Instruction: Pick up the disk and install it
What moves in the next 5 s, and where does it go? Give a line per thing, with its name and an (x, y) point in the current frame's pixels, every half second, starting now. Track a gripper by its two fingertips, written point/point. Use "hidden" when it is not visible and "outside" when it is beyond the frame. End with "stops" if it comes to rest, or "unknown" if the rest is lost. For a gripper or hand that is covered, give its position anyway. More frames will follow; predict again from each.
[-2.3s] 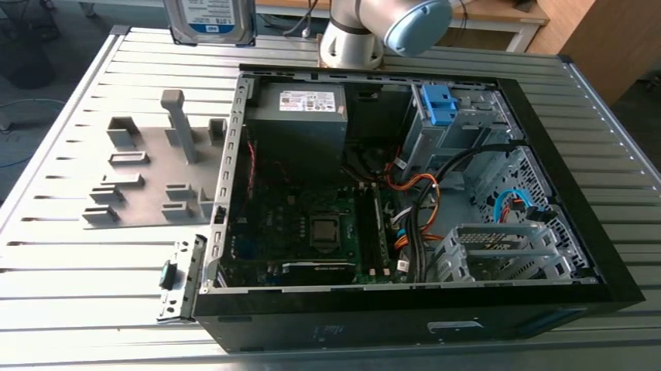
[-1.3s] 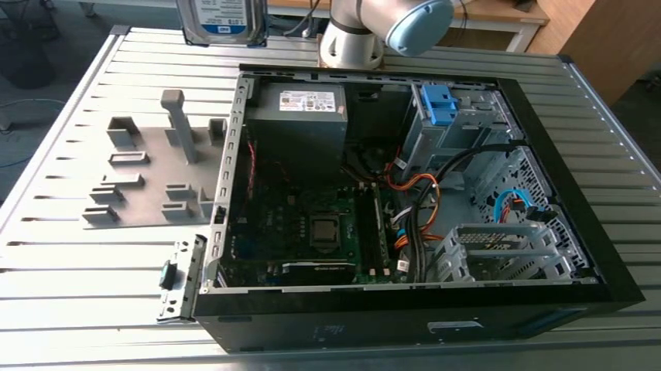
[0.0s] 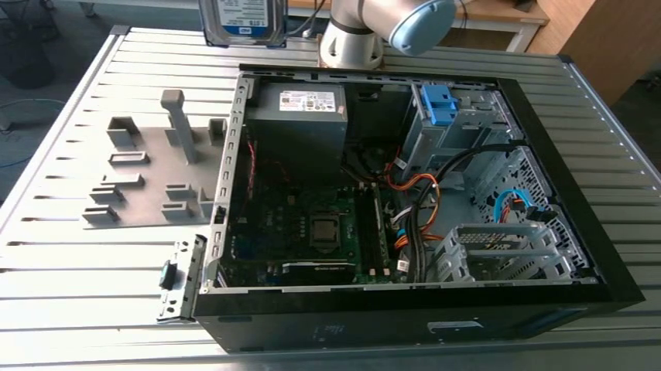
hard disk in blue caddy: (243, 14) (248, 15) (254, 15) (260, 15) (267, 15) (272, 15) (278, 15) (283, 16) (289, 16) (294, 16) (300, 16)

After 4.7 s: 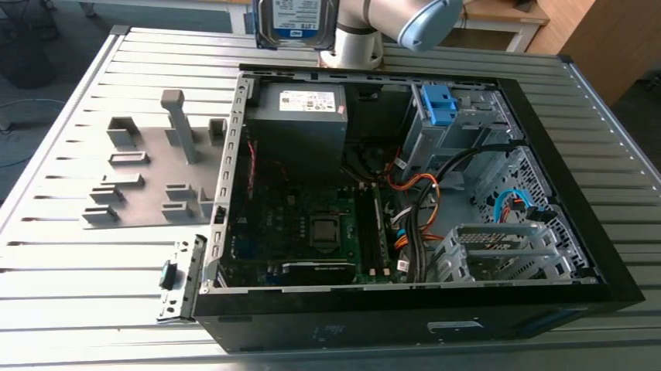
hard disk in blue caddy: (296, 16) (302, 16) (308, 16) (314, 16) (320, 16) (326, 16) (332, 16) (338, 16) (345, 16) (348, 17) (350, 18)

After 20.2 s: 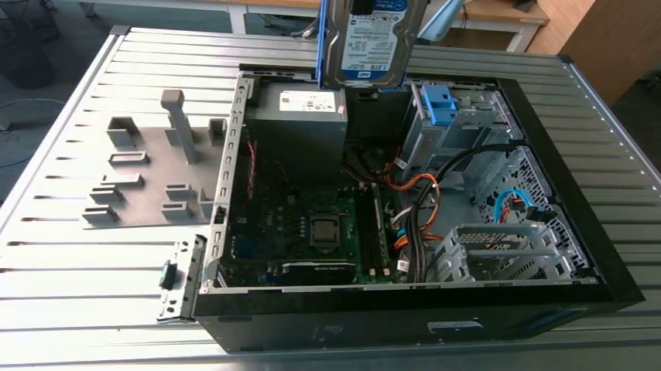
gripper: outside/(359, 12) (355, 0)/(359, 14) (356, 1)/(359, 15) (356, 3)/(360, 16) (356, 4)/(360, 18) (357, 5)/(361, 19) (357, 6)/(361, 20) (357, 8)/(361, 22) stops

